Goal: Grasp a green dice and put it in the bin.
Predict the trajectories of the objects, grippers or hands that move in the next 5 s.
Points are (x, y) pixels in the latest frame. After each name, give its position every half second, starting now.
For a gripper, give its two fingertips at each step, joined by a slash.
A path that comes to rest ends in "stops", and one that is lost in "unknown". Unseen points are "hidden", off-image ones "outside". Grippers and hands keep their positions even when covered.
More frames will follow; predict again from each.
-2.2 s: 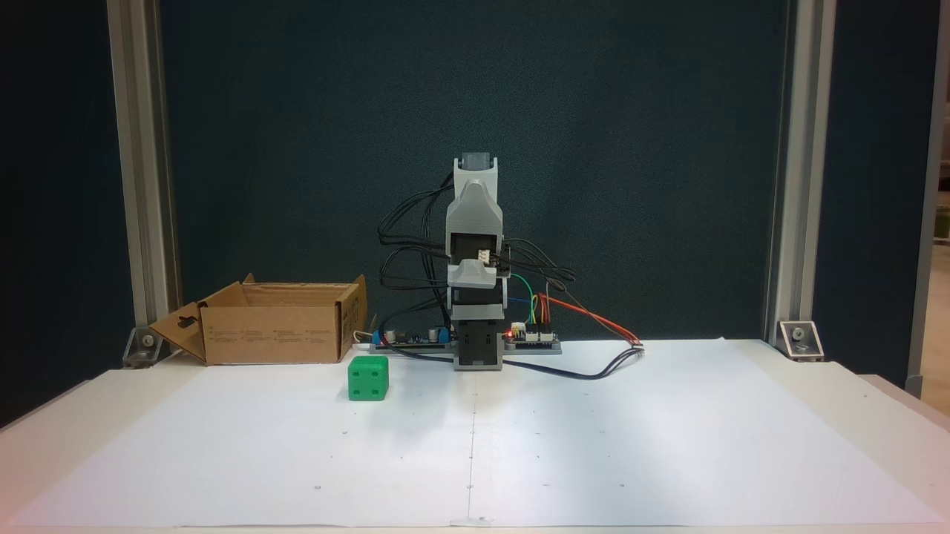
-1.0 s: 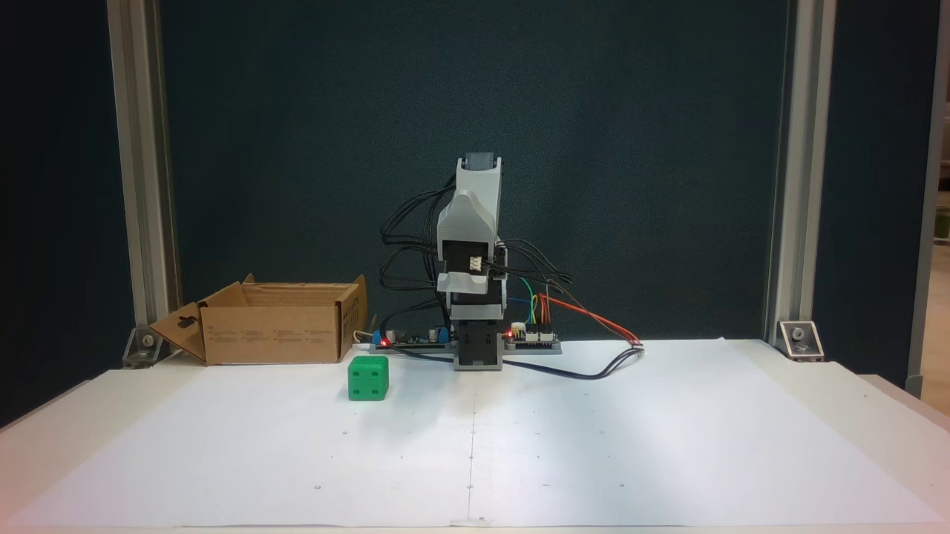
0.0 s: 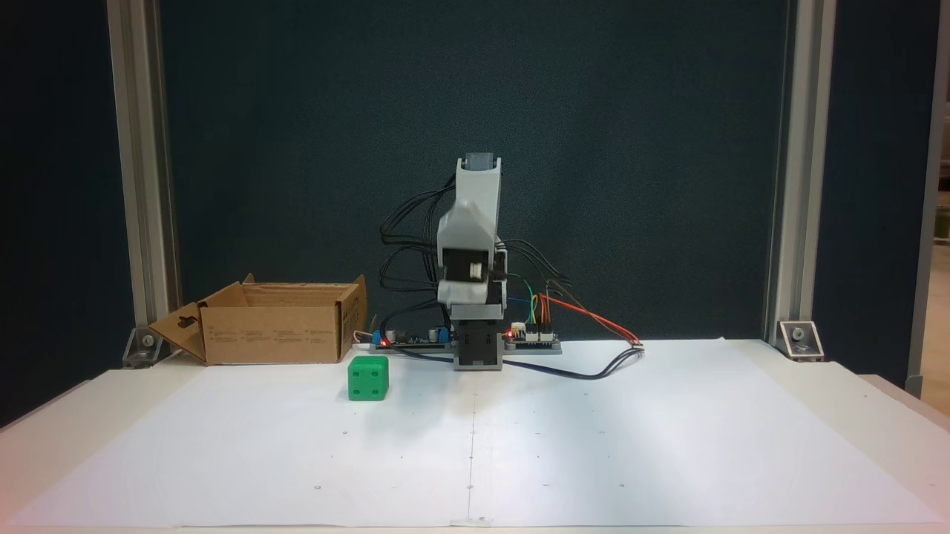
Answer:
robot gripper: (462, 203)/(459, 292) (452, 227)/(454, 312) (430, 225)/(444, 282) (382, 245)/(420, 264) (356, 264)/(389, 267) (347, 279)/(373, 278) (352, 302)/(376, 299) (360, 327)/(381, 321) (366, 350)/(385, 342) (361, 363)/(379, 356) (356, 375)/(374, 367)

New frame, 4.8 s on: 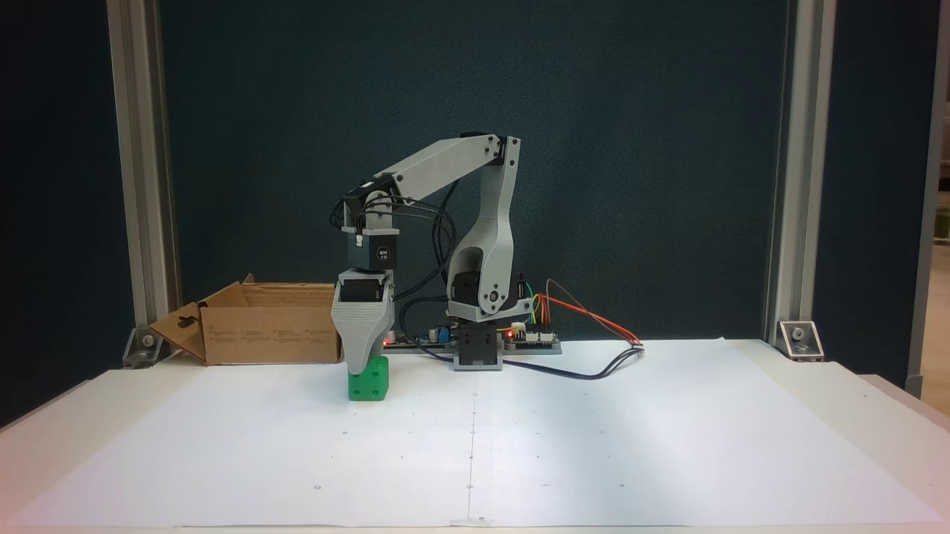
green dice: (368, 378) (368, 378) (368, 378) (368, 378) (363, 354) (354, 295) (329, 231) (292, 246) (284, 298) hidden hidden
robot gripper: (355, 372)/(373, 365) (358, 380)/(376, 371) (356, 387)/(376, 378) (356, 395)/(374, 384) (351, 374)/(370, 362) (337, 314)/(365, 302) (303, 241)/(348, 238) (267, 247)/(313, 255) (260, 288)/(306, 294) (187, 215)/(247, 256) (368, 246)/(402, 296)

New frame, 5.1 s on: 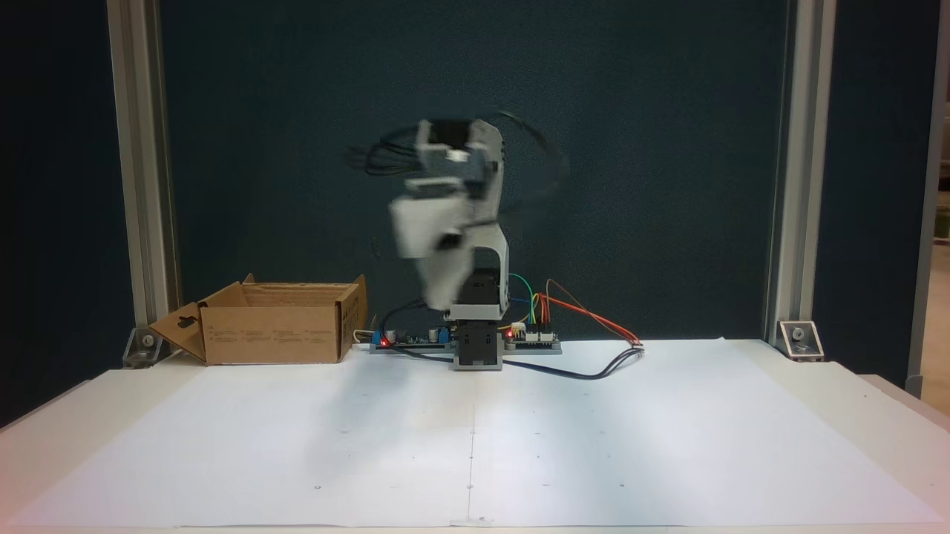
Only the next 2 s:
robot gripper: (413, 255)/(439, 307) (451, 276)/(461, 342) (457, 268)/(461, 347) (460, 223)/(460, 312) (459, 197)/(460, 285)

